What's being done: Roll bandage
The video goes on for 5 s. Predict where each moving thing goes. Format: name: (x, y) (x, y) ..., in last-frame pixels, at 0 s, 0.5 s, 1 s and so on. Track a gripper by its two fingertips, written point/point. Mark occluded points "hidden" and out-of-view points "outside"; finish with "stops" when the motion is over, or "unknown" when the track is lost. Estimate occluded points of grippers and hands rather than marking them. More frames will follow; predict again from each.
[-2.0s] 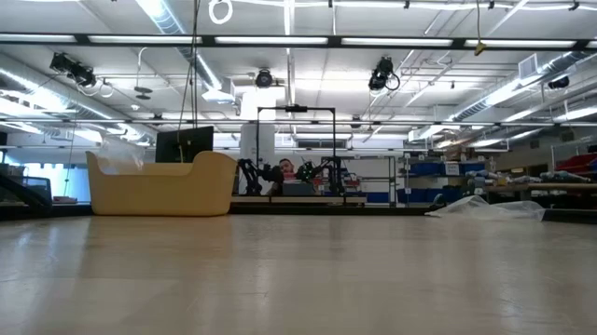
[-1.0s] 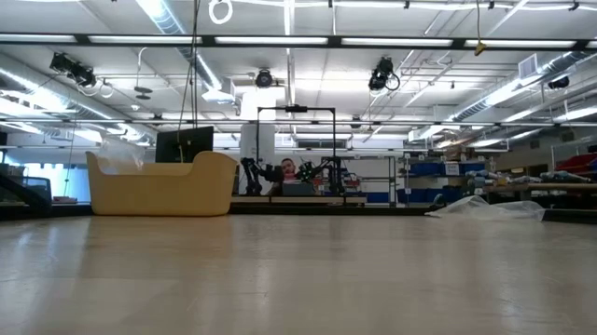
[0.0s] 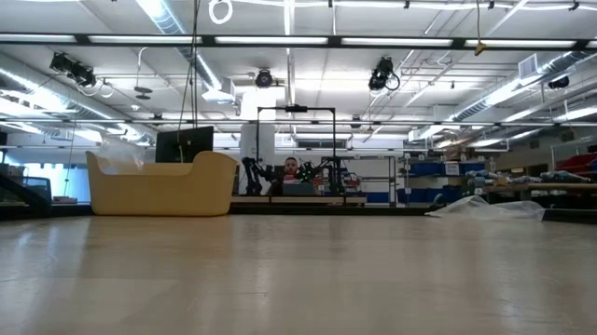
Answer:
blue bandage roll: hidden hidden hidden hidden hidden (311, 196) (305, 208) stops
clear plastic zip bag: (487, 209) (487, 209) (487, 209) (487, 209) (487, 209) (487, 209) (487, 209) (487, 209) (483, 209) (465, 207) (452, 209)
robot's left gripper: outside outside outside outside (314, 50)/(314, 50) (281, 188)/(282, 188) (250, 216)/(262, 219) (250, 210)/(260, 213) (255, 171)/(266, 169) (264, 120)/(275, 108) (265, 122)/(275, 108)
robot's right gripper: outside outside outside outside outside outside outside (433, 83)/(436, 86) (447, 169)/(451, 168) (421, 212)/(424, 212) (460, 191)/(467, 189)

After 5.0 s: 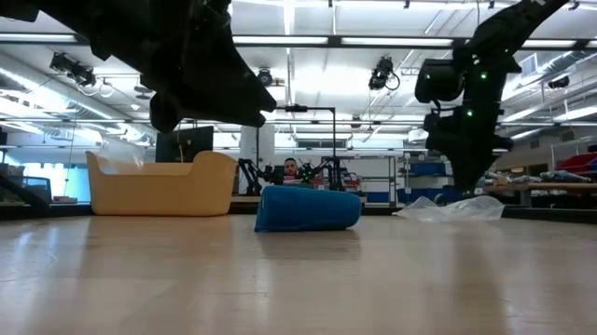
clear plastic zip bag: (452, 209) (452, 209) (447, 209) (442, 209) (442, 209) (441, 193) (442, 116) (442, 39) (453, 79) (466, 148) (479, 218)
robot's left gripper: (265, 122)/(275, 108) (267, 120)/(277, 104) (273, 110)/(283, 94) (280, 99)/(290, 81) (280, 100)/(290, 80) (285, 89)/(294, 71) (298, 37)/(299, 36) outside outside outside outside
robot's right gripper: (460, 191)/(467, 189) (460, 212)/(469, 211) (448, 212)/(450, 212) (469, 206)/(473, 206) (461, 220)/(474, 223) (445, 215)/(445, 215) (414, 133)/(414, 133) outside outside outside outside

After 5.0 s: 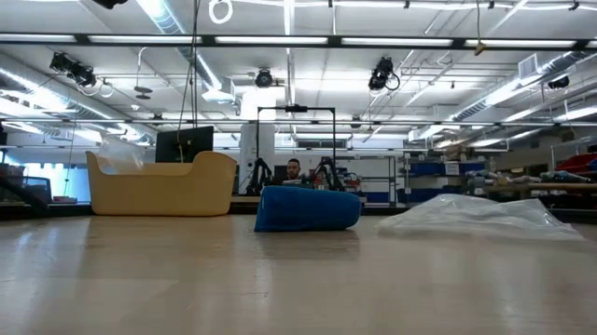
clear plastic zip bag: (479, 218) (479, 218) (478, 218) (465, 214) hidden hidden hidden hidden hidden (412, 55) (418, 77)
robot's left gripper: outside outside outside outside outside outside outside outside outside outside (355, 21)/(355, 20)
robot's right gripper: outside (556, 171)/(522, 160) (586, 247)/(547, 228) (515, 211)/(513, 210) outside outside outside outside outside outside outside

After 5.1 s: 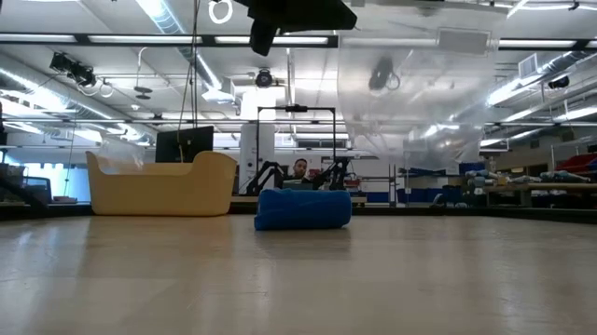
clear plastic zip bag: (420, 81) (422, 71) (417, 79) (415, 81) (412, 84) (403, 89) (393, 77) (378, 45) (362, 14) (362, 5) (364, 16)
robot's left gripper: (355, 22)/(355, 22) (362, 14)/(362, 14) (363, 11)/(363, 11) (363, 13)/(363, 13) (362, 14)/(362, 14) (361, 9)/(361, 9) outside outside outside outside outside
robot's right gripper: outside/(378, 0) outside/(358, 5) outside (371, 5)/(369, 8) (410, 24)/(408, 27) (444, 47)/(442, 49) (472, 57)/(470, 58) (502, 37)/(492, 43) outside outside outside

